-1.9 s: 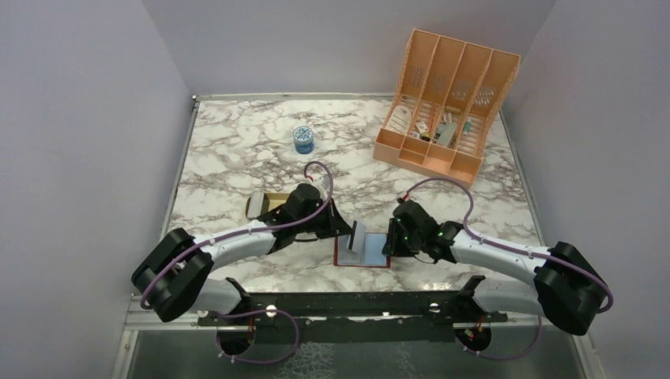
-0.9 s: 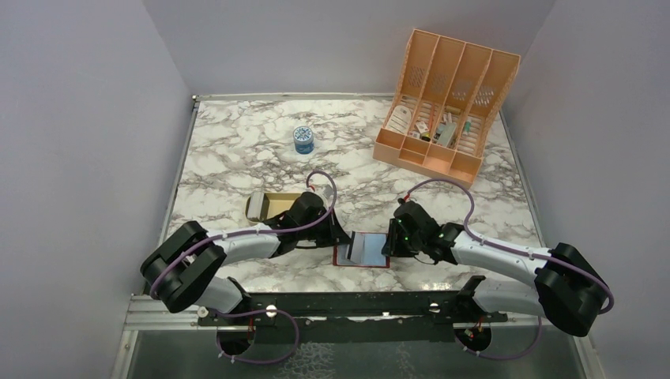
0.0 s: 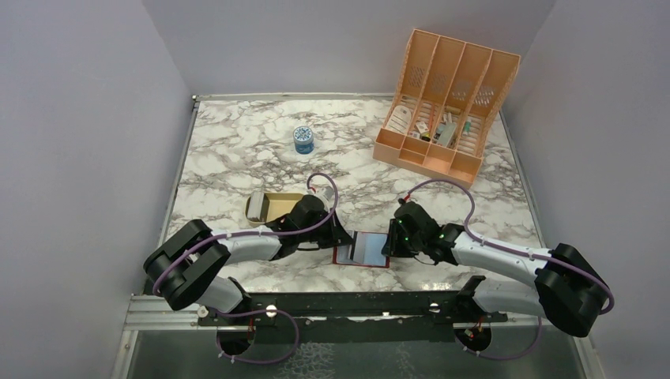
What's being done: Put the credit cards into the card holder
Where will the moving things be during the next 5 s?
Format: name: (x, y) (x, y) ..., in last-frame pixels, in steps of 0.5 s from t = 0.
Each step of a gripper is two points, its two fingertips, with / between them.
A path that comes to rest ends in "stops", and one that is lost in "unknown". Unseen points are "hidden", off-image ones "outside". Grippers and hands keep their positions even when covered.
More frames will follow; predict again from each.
robot's left gripper: (354, 241)/(354, 241) (353, 241)/(353, 241) (353, 242)/(353, 242) (353, 240)/(353, 240) (356, 243)/(356, 243) (356, 243)/(362, 242) (354, 246)/(360, 245) (357, 246)/(363, 246) (362, 247)/(367, 246) stops

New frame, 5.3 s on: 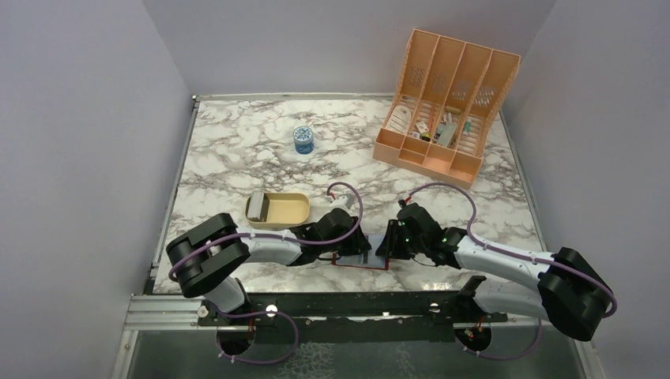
robot's left gripper: (363, 246)/(370, 246) (365, 247)/(372, 246) (361, 241)/(369, 241) (350, 239)/(353, 239) (357, 244)/(357, 244) (361, 246)/(361, 246) stops

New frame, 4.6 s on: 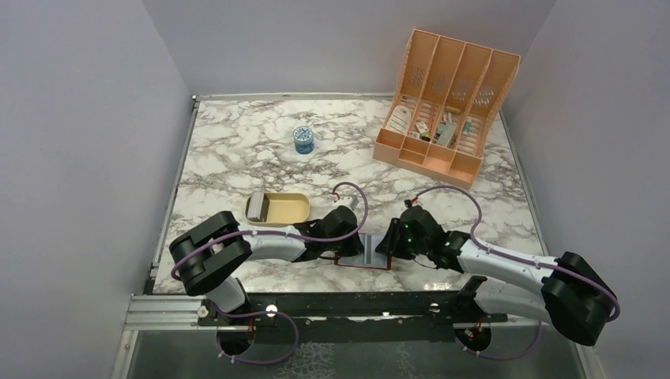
grey card with black stripe: (374, 250) (372, 249) (371, 249) (368, 247) (360, 247) (352, 249) stops
robot's left gripper: (363, 249)/(363, 249) (363, 248)/(363, 248) (363, 248)/(363, 248) (363, 248)/(363, 248) (364, 248)/(364, 248) (346, 232)/(348, 232) (297, 198)/(306, 197) (256, 195)/(272, 194) (250, 202)/(264, 204) stops
robot's right gripper: (377, 249)/(385, 251) (373, 245)/(381, 247) (373, 246)/(380, 248) (370, 241)/(376, 243) (367, 242)/(372, 244) (356, 241)/(363, 243) (348, 243)/(355, 244) (359, 238)/(366, 237) stops

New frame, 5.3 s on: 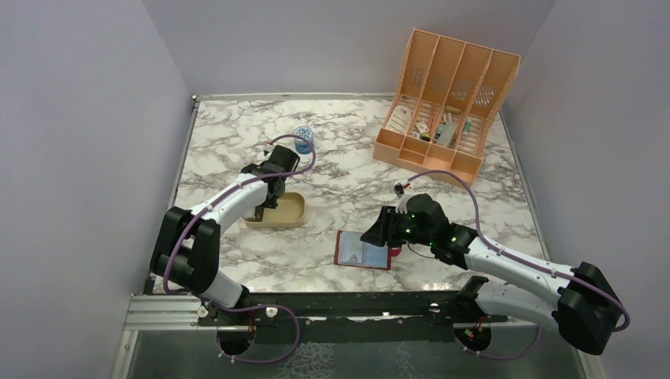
black card: hidden (264, 205) (282, 201) (321, 203) (349, 225) (360, 239) (359, 245) (360, 248) (363, 249) stops
robot's left gripper: (253, 202)/(257, 203) (260, 201)/(260, 201) (282, 190)/(282, 190) (317, 200)/(317, 200) (348, 223)/(348, 223) (357, 235)/(357, 235) (356, 241)/(356, 241) (356, 245)/(356, 245) (360, 247)/(360, 247) stops
robot's right gripper: (362, 238)/(370, 237) (363, 238)/(371, 238) (375, 239)/(383, 239) (380, 240)/(388, 240) (385, 242)/(391, 243) (386, 244)/(392, 244) stops

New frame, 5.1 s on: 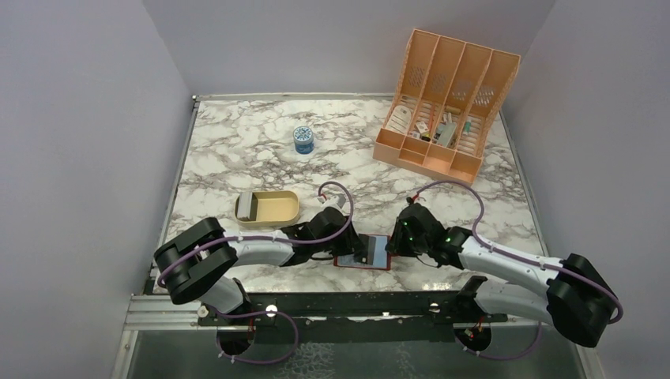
robot's left gripper: (357, 247)/(364, 246) (358, 248)/(366, 247) (366, 248)/(372, 247) (365, 248)/(374, 248) (360, 247)/(370, 247) (365, 247)/(373, 247) (369, 247)/(377, 248) (363, 240)/(375, 241) (307, 198)/(321, 198) (259, 192)/(274, 193) (242, 195)/(256, 197)

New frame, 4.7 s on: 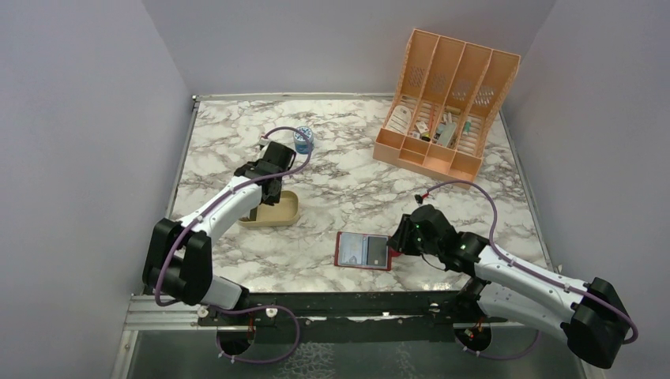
black card: hidden hidden hidden (251, 206) (246, 206) (260, 205) (301, 201) (334, 211) (347, 223) (353, 226) (361, 236)
robot's left gripper: (251, 194)/(265, 196) (241, 197)/(255, 200) (240, 199)/(252, 202) (243, 199)/(249, 200) (248, 198)/(249, 198) (260, 198)/(260, 198) (300, 186)/(300, 186) (329, 203)/(329, 203) (342, 215)/(342, 215) (340, 222)/(344, 220) (337, 226)/(341, 225)
robot's right gripper: (389, 242)/(395, 243) (389, 242)/(395, 242) (389, 241)/(396, 242) (389, 241)/(396, 242) (389, 241)/(396, 242) (389, 240)/(395, 241) (377, 227)/(382, 227) (361, 227)/(366, 227) (354, 226)/(357, 226) (359, 226)/(360, 227) (370, 234)/(371, 234)

